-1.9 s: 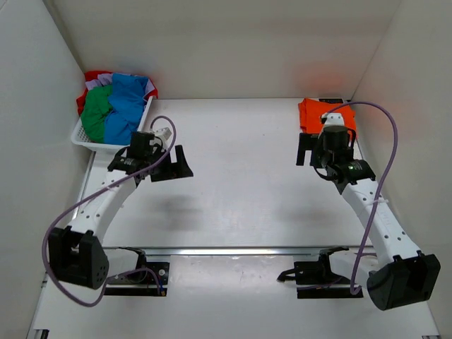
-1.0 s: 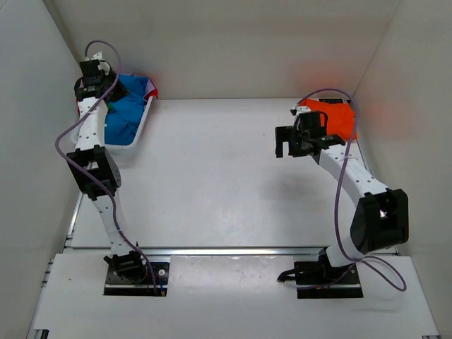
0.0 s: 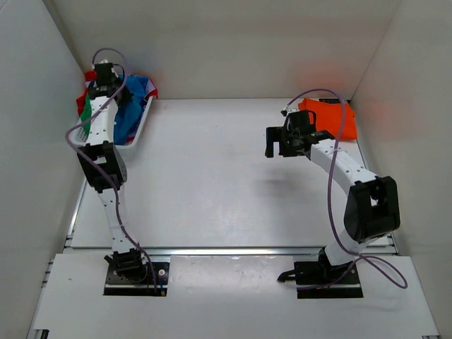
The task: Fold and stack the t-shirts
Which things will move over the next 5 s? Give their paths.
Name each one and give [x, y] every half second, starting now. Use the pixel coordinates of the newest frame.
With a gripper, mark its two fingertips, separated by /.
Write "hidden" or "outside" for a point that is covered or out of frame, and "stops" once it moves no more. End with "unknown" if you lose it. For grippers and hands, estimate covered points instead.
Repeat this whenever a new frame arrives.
blue t-shirt: [126, 107] [200, 109] [242, 179] [242, 182] [242, 182] [242, 181] [241, 181] [246, 156] [232, 155] [290, 106] [235, 117]
robot's left gripper: [131, 97]/[131, 97] [224, 36]/[224, 36] [190, 139]/[190, 139] [188, 158]/[188, 158] [187, 156]/[187, 156] [184, 150]/[184, 150] [183, 156]/[183, 156] [172, 111]/[172, 111] [182, 83]/[182, 83] [219, 55]/[219, 55] [176, 70]/[177, 56]
robot's right gripper: [266, 154]/[290, 153] [270, 165]/[294, 166] [275, 173]/[294, 174] [284, 186]/[306, 185] [284, 196]/[295, 193] [292, 186]/[303, 183] [296, 192]/[299, 191] [310, 139]/[313, 138] [310, 138]/[312, 138] [365, 70]/[369, 70] [220, 168]/[222, 166]

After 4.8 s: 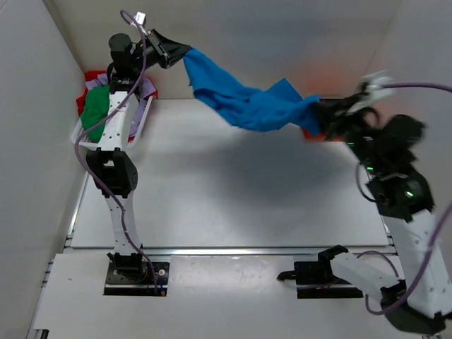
blue t-shirt: [251, 99] [211, 142] [194, 161] [194, 161] [203, 162] [211, 162] [215, 162] [225, 160] [229, 165] [229, 167] [228, 158]
robot's left gripper: [191, 49]/[191, 48] [163, 83]/[163, 66] [169, 130]/[171, 127] [147, 207]/[158, 199] [128, 208]/[142, 199] [145, 214]/[160, 206] [167, 221]/[167, 221] [165, 168]/[165, 168] [167, 202]/[167, 202] [170, 189]/[170, 189] [175, 164]/[175, 164]
robot's right gripper: [306, 103]/[309, 102] [188, 223]/[197, 211] [256, 177]/[276, 175] [261, 192]/[280, 191] [274, 186]/[276, 186] [292, 185]/[294, 186] [294, 189]/[296, 189] [310, 186]/[312, 187] [309, 204]/[311, 205] [310, 197]/[312, 198] [308, 176]/[310, 176]

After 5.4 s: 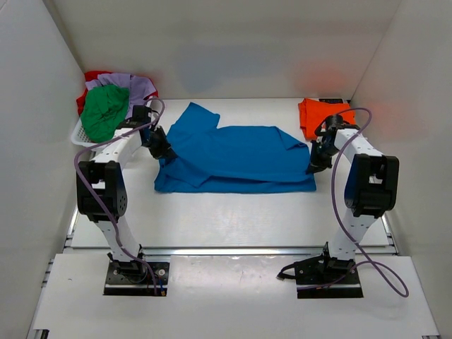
robot's left gripper: [176, 156]/[176, 156] [172, 151]/[176, 147] [170, 151]/[178, 144] [169, 172]/[179, 165] [167, 170]/[176, 164] [173, 163]/[173, 163] [173, 162]/[173, 162] [174, 162]/[174, 162] [167, 153]/[167, 153] [167, 179]/[167, 179] [166, 179]/[166, 179]
robot's right gripper: [308, 173]/[310, 173] [306, 169]/[317, 172] [305, 153]/[317, 154] [304, 168]/[314, 169] [305, 170]/[315, 170] [306, 170]/[312, 170] [303, 178]/[312, 179] [306, 175]/[308, 175] [317, 170]/[320, 171] [318, 197]/[320, 197] [315, 201]/[317, 202]

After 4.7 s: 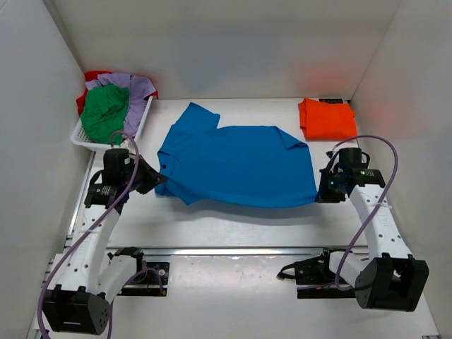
robot's left gripper: [166, 178]/[166, 178] [168, 177]/[168, 177] [169, 164]/[169, 164] [167, 158]/[171, 154] [168, 132]/[174, 126] [183, 112]/[189, 106] [180, 107]/[187, 102] [176, 122]/[186, 114] [182, 121]/[182, 121] [181, 118]/[181, 118] [177, 133]/[177, 133]
robot's right gripper: [317, 200]/[319, 200] [314, 199]/[316, 199] [311, 185]/[313, 186] [308, 175]/[315, 177] [304, 153]/[316, 156] [282, 142]/[292, 145] [286, 142]/[289, 143] [286, 143]/[289, 143] [286, 144]/[288, 144] [287, 140]/[288, 141] [292, 148]/[294, 148]

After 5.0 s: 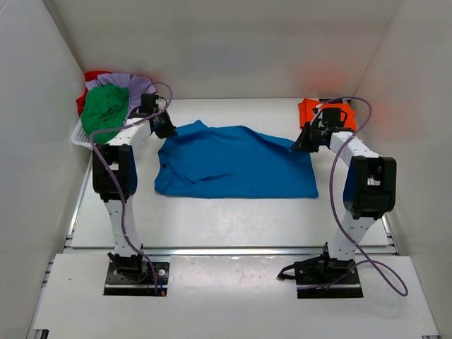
blue t-shirt: [232, 164] [234, 170] [235, 173] [236, 173] [236, 174] [244, 167] [236, 173] [231, 177] stops
robot's left gripper: [177, 133]/[177, 133] [170, 144]/[170, 144] [168, 163]/[168, 163] [165, 169]/[165, 169] [179, 174]/[179, 174] [196, 160]/[196, 160] [217, 128]/[217, 128] [206, 127]/[214, 123] [184, 220]/[195, 217] [197, 237]/[206, 234] [207, 227]/[207, 227]
robot's right gripper: [292, 148]/[294, 148] [308, 156]/[309, 157] [307, 166]/[309, 166] [312, 170]/[314, 171] [309, 154]/[313, 155] [299, 167]/[300, 167] [246, 232]/[249, 233] [248, 194]/[259, 196] [261, 235]/[272, 239] [256, 236]/[265, 240] [260, 235]/[262, 236]

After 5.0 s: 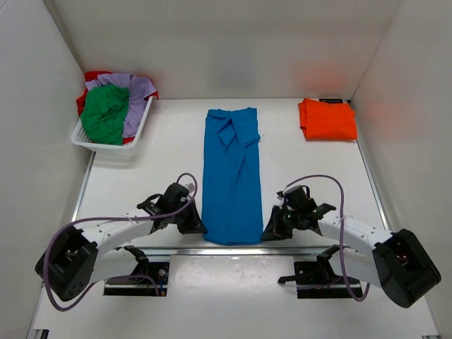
blue t-shirt: [232, 177] [231, 157] [231, 151] [231, 151] [232, 169] [233, 184] [234, 165] [234, 159] [246, 153] [290, 129] [333, 119]
robot's left gripper: [206, 230]/[206, 230] [207, 159]/[207, 159] [197, 171]/[203, 167] [207, 193]/[209, 191] [204, 214]/[204, 214] [205, 222]/[205, 222] [213, 134]/[215, 132] [204, 155]/[207, 152] [196, 160]/[199, 157] [201, 167]/[204, 164] [199, 173]/[202, 171]
robot's right gripper: [260, 238]/[262, 238] [257, 167]/[258, 168] [261, 171]/[272, 176] [253, 190]/[256, 192] [257, 214]/[258, 214] [255, 228]/[257, 228] [261, 143]/[264, 144] [256, 155]/[270, 163] [254, 154]/[257, 155] [302, 113]/[304, 113] [350, 111]/[353, 111]

